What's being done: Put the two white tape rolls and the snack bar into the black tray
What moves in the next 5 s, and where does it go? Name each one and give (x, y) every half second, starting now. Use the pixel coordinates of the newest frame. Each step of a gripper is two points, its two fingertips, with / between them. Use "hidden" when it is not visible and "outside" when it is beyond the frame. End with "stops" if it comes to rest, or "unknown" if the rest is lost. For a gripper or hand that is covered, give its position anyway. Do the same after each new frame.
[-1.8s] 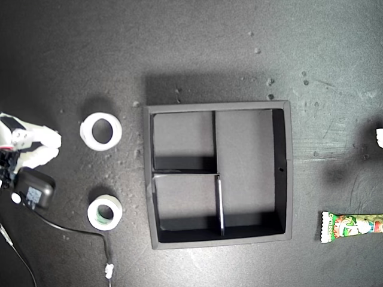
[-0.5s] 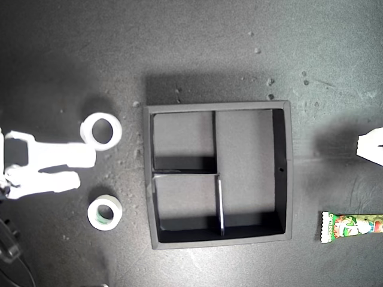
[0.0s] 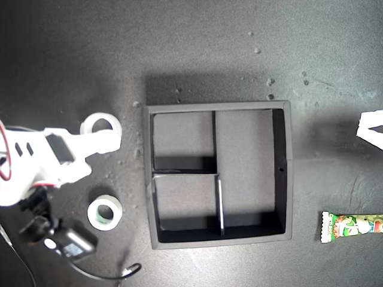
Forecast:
white tape roll: (101, 132) (101, 132) (102, 128) (109, 118) (164, 134) (171, 140) (177, 146) (180, 149) stops
green wrapped snack bar: (380, 225) (380, 225) (380, 225) (380, 225) (380, 225) (372, 193) (364, 160) (359, 112) (360, 86) (353, 95) (339, 114)
robot's left gripper: (93, 166)/(111, 148) (88, 160)/(101, 145) (90, 145)/(98, 133) (102, 134)/(104, 132) (149, 151)/(151, 149) (168, 156)/(170, 154) (160, 155)/(175, 138) (91, 200)/(105, 183) (66, 243)/(77, 231) (63, 253)/(74, 242) (85, 231)/(94, 220)
robot's right gripper: (350, 133)/(350, 132) (363, 161)/(367, 150) (335, 214)/(319, 214) (363, 252)/(354, 223) (373, 234)/(371, 215) (367, 231)/(367, 229) (353, 191)/(353, 189) (343, 111)/(343, 109) (348, 105)/(349, 103) (360, 60)/(360, 58) (337, 144)/(337, 142)

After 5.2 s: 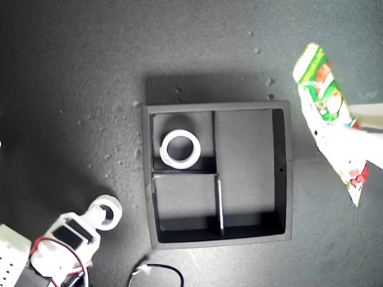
white tape roll with green core: (105, 212) (105, 212) (105, 212) (105, 212) (104, 212) (101, 213) (123, 216) (189, 216) (185, 212) stops
green wrapped snack bar: (332, 123) (334, 115) (350, 127) (329, 156) (292, 160) (277, 157) (258, 153) (256, 158) stops
robot's left gripper: (87, 230)/(96, 218) (79, 227)/(88, 216) (82, 232)/(91, 223) (94, 227)/(104, 217) (91, 231)/(100, 220) (94, 220)/(97, 217) (115, 223)/(117, 221) (177, 224)/(178, 223) (170, 228)/(184, 217) (64, 186)/(64, 186) (59, 176)/(59, 175)
robot's right gripper: (324, 134)/(324, 132) (327, 114)/(328, 113) (342, 91)/(342, 88) (292, 171)/(291, 171) (279, 177)/(278, 177) (265, 169)/(262, 169) (271, 171)/(254, 167) (325, 173)/(325, 173) (339, 145)/(339, 145) outside outside

